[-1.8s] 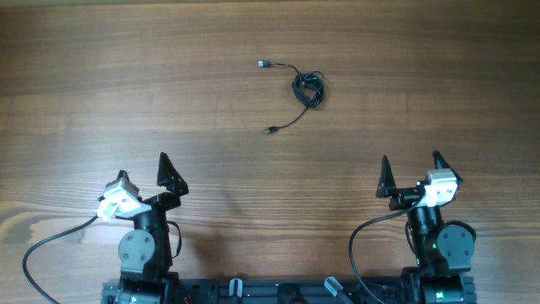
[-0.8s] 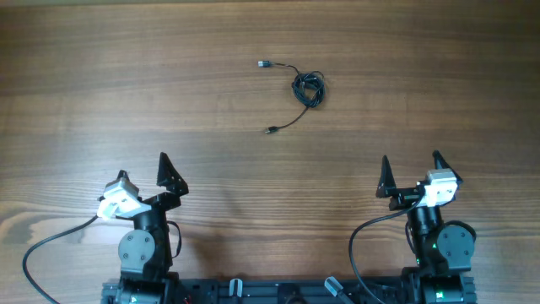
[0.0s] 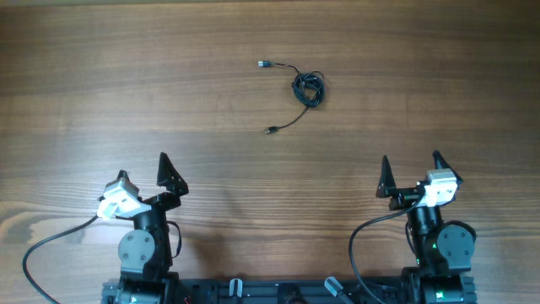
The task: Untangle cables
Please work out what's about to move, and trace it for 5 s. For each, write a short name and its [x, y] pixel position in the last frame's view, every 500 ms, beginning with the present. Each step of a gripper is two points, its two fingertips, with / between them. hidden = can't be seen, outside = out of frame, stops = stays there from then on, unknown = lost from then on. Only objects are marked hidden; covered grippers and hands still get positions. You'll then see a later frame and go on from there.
coiled black cable: [305, 91] [305, 91] [305, 91] [305, 91] [305, 91] [305, 91] [305, 91] [305, 91] [305, 92] [304, 97] [294, 118]
robot's left gripper: [125, 171]/[163, 155] [125, 171]/[163, 154] [126, 158]/[165, 148] [140, 137]/[183, 134] [189, 91]/[231, 89] [229, 84]/[267, 86] [264, 66]/[294, 66] [286, 75]/[308, 71] [294, 88]/[308, 85] [297, 92]/[297, 92] [276, 115]/[277, 114]

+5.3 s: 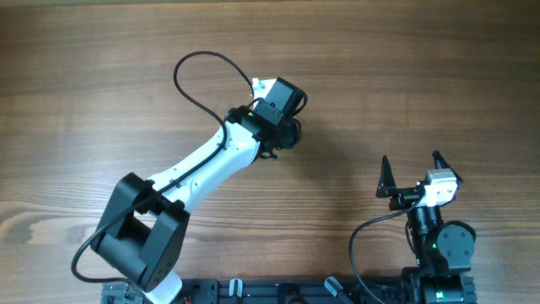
coiled black cable: [286, 133] [283, 152] [283, 152] [283, 152] [283, 152] [284, 152] [285, 151] [285, 151] [274, 125] [272, 112] [284, 125]
robot's left gripper: [273, 126]/[274, 126] [254, 123]/[289, 125] [265, 138]/[285, 138] [265, 143]/[283, 142] [263, 145]/[282, 144] [268, 151]/[282, 150] [272, 152]/[280, 152] [271, 155]/[279, 154] [258, 148]/[258, 148] [261, 109]/[262, 109] [271, 123]/[271, 123]
robot's right gripper: [386, 156]/[433, 152] [386, 156]/[433, 152] [386, 156]/[433, 152] [386, 156]/[433, 152] [386, 156]/[433, 152] [386, 156]/[433, 152] [386, 156]/[433, 152] [386, 156]/[433, 152] [386, 156]/[433, 152] [393, 150]/[395, 161] [379, 152]/[393, 163]

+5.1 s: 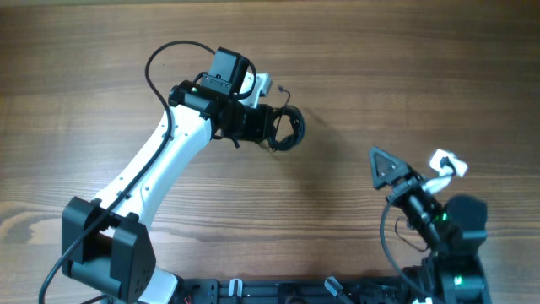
coiled black cable: [286, 127] [306, 150] [314, 162] [307, 163] [317, 172] [313, 168] [310, 149] [312, 142] [314, 136] [301, 142] [289, 150]
robot's left gripper: [272, 131]/[273, 131] [293, 151]/[294, 152] [301, 161]/[301, 162] [292, 159]/[292, 160] [306, 172]/[307, 172] [299, 166]/[300, 167] [294, 148]/[294, 148] [297, 141]/[298, 142] [308, 139]/[308, 139] [288, 129]/[288, 129] [281, 149]/[281, 149]
robot's right gripper: [372, 148]/[388, 160] [338, 119]/[339, 132] [318, 126]/[318, 127] [322, 126]/[321, 143] [310, 126]/[306, 144] [329, 113]/[329, 114] [335, 117]/[335, 117] [329, 109]/[330, 109] [320, 103]/[322, 103] [293, 129]/[327, 128] [322, 131]/[334, 139]

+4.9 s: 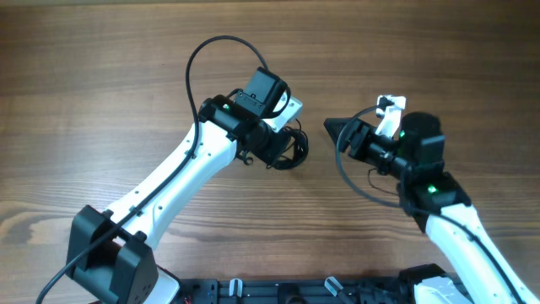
coiled black cable: [288, 148] [293, 157] [301, 158] [307, 155] [307, 150] [312, 146] [323, 146] [325, 142] [315, 132] [312, 128] [310, 126]
robot's left gripper: [275, 145]/[276, 145] [284, 156]/[284, 156] [289, 149]/[289, 149] [296, 151]/[296, 151] [294, 149]/[295, 150] [300, 136]/[300, 136] [309, 147]/[309, 147] [311, 147]/[311, 147] [302, 136]/[302, 136] [301, 129]/[301, 129] [297, 122]/[298, 122]
robot's right gripper: [326, 122]/[341, 129] [306, 134]/[310, 146] [308, 122]/[308, 138] [313, 115]/[312, 122] [320, 92]/[320, 93] [336, 99]/[337, 99] [339, 85]/[340, 85] [338, 92]/[339, 92] [311, 112]/[312, 112] [301, 133]/[320, 128] [316, 138]/[349, 140]

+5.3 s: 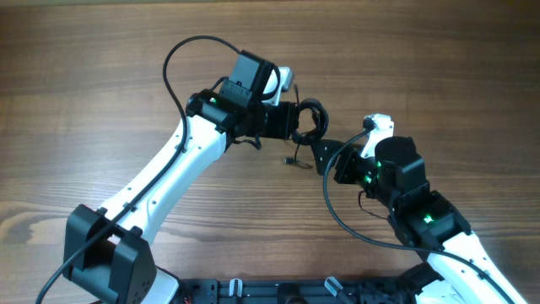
coiled black cable: [308, 124] [307, 136] [307, 145] [313, 138] [327, 124] [332, 118] [321, 119] [297, 108] [303, 112] [308, 115] [311, 117]
robot's left gripper: [295, 124]/[296, 124] [297, 130]/[297, 131] [298, 144]/[298, 144] [296, 127]/[310, 140] [274, 119]/[311, 118] [299, 130]/[322, 119] [305, 123]/[306, 122] [287, 102]/[288, 102] [304, 112]/[305, 112] stops
robot's right gripper: [314, 141]/[347, 146] [319, 139]/[350, 144] [309, 152]/[319, 150] [318, 140]/[320, 140] [334, 125]/[335, 127] [334, 123]/[335, 125] [317, 123]/[323, 129] [342, 109]/[347, 133] [339, 116]/[339, 118] [330, 100]/[330, 100] [317, 115]/[318, 116]

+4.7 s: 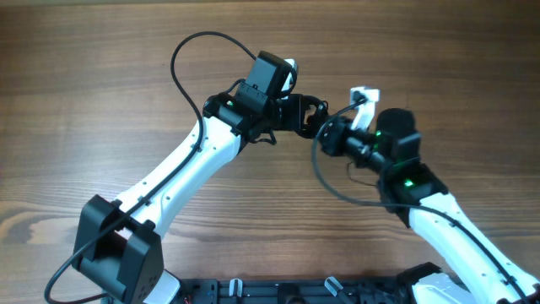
coiled black cable: [310, 117] [312, 117] [313, 117] [313, 117] [314, 118] [315, 115] [315, 113] [314, 110] [312, 104] [310, 92] [321, 98]
robot's left gripper: [301, 113]/[302, 113] [308, 119]/[309, 119] [310, 112]/[311, 112] [308, 110]/[309, 110] [307, 113]/[307, 113] [306, 114]/[307, 113] [316, 109]/[316, 109] [318, 108]/[318, 108] [305, 98]/[305, 97] [299, 94]/[300, 93] [318, 104]/[318, 103]
robot's right gripper: [310, 119]/[310, 119] [322, 112]/[322, 112] [309, 121]/[322, 121] [329, 117]/[350, 122] [343, 111]/[350, 116] [341, 110]/[341, 110] [320, 119]/[321, 120] [315, 117]/[329, 124] [326, 124]/[346, 136] [319, 121]/[337, 134] [311, 111]/[325, 132]

